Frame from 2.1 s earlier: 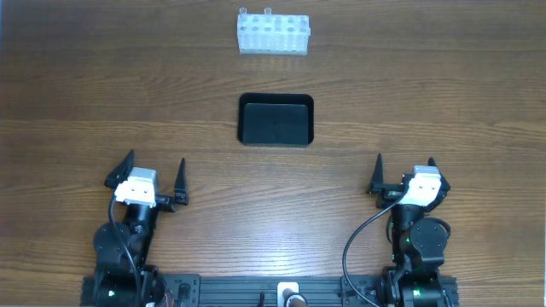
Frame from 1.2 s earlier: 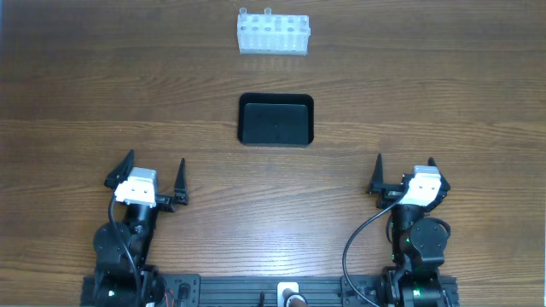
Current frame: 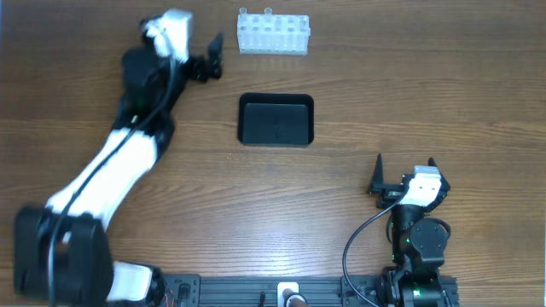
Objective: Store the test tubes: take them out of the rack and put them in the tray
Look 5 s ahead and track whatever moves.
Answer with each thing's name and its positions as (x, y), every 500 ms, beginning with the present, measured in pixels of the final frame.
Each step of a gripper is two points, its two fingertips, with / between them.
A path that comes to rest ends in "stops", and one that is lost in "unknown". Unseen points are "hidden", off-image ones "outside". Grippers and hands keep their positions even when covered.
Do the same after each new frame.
clear test tube: (245, 23) (245, 23) (245, 23) hidden hidden hidden hidden hidden hidden hidden (249, 100)
left gripper: (167, 19)/(221, 33) (202, 2)/(247, 8) (221, 1)/(256, 3) (228, 4)/(253, 6) (234, 8)/(250, 9) (241, 11)/(247, 12) outside outside outside outside (247, 86)/(253, 87)

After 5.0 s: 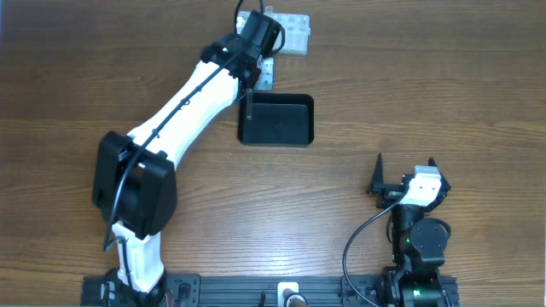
clear test tube: (249, 100) (247, 110) (246, 115) (249, 118) (254, 119) stops
left gripper: (247, 86)/(253, 87) (246, 96)/(252, 96) (246, 100)/(252, 100) (247, 102)/(255, 103) (246, 92)/(261, 94) (244, 47)/(263, 49) (241, 2)/(264, 3) (254, 4)/(274, 7) (258, 9)/(277, 12) (259, 9)/(274, 12) (263, 13)/(273, 15)

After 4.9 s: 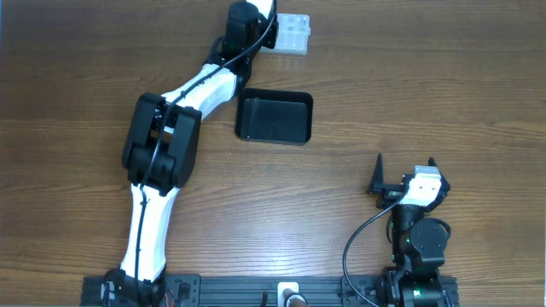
clear test tube: (255, 119) (255, 119) (255, 119) (255, 119) (255, 119) (255, 119) (255, 119) (257, 119) (258, 119) (259, 119) (266, 121)
clear test tube: hidden hidden hidden hidden hidden (247, 75) (251, 99) (250, 105) (249, 110) (247, 116) (251, 125)
left gripper: (263, 13)/(273, 14) (265, 14)/(272, 16) (266, 14)/(272, 16) (266, 14)/(272, 16) outside (245, 60)/(251, 61) (249, 84)/(255, 85) (248, 90)/(255, 91) (247, 95)/(256, 96) (246, 100)/(256, 101) outside

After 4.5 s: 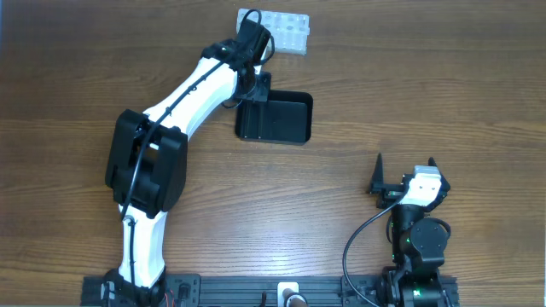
clear test tube: (259, 119) (266, 121) (273, 122) stops
clear test tube: (247, 116) (251, 125) (255, 134) stops
left gripper: (246, 100)/(256, 101) outside outside (92, 51)/(159, 53) (103, 130)/(163, 138) (123, 139)/(179, 152) (137, 147)/(186, 161) stops
right gripper: (380, 153)/(431, 157) (380, 153)/(431, 157) (380, 153)/(431, 157) (380, 153)/(431, 157) (380, 153)/(431, 157) (380, 153)/(431, 157) (380, 153)/(431, 157) (380, 153)/(431, 157) (380, 153)/(431, 157) (378, 147)/(430, 150) (351, 120)/(403, 117)

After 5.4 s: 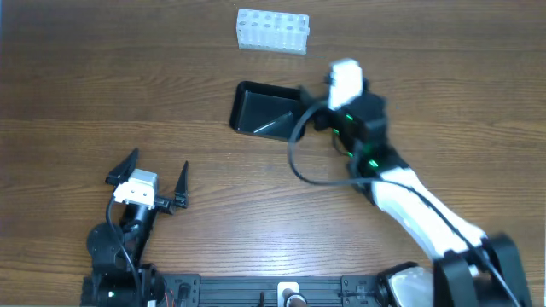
clear test tube: (279, 40) hidden hidden hidden hidden hidden hidden hidden hidden hidden (260, 106)
right gripper: (300, 86)/(352, 72) (248, 46)/(299, 38) (241, 22)/(289, 19) (247, 21)/(291, 18) (255, 21)/(290, 19) (265, 23)/(285, 22) (275, 25)/(281, 24) (274, 25)/(280, 24) outside outside (261, 91)/(267, 93)

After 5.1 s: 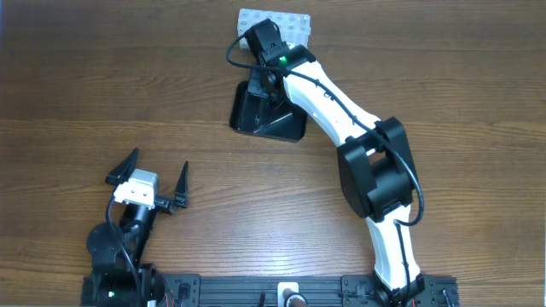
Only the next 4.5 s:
clear test tube: (273, 122) (274, 124) (275, 134) stops
right gripper: (261, 91)/(267, 93) (256, 97)/(266, 101) (260, 38)/(300, 31) (283, 12)/(334, 9) (285, 19)/(322, 17) (299, 23)/(312, 23) (303, 23)/(309, 23) (306, 16)/(313, 15) (309, 8)/(316, 7) (311, 3)/(318, 3)

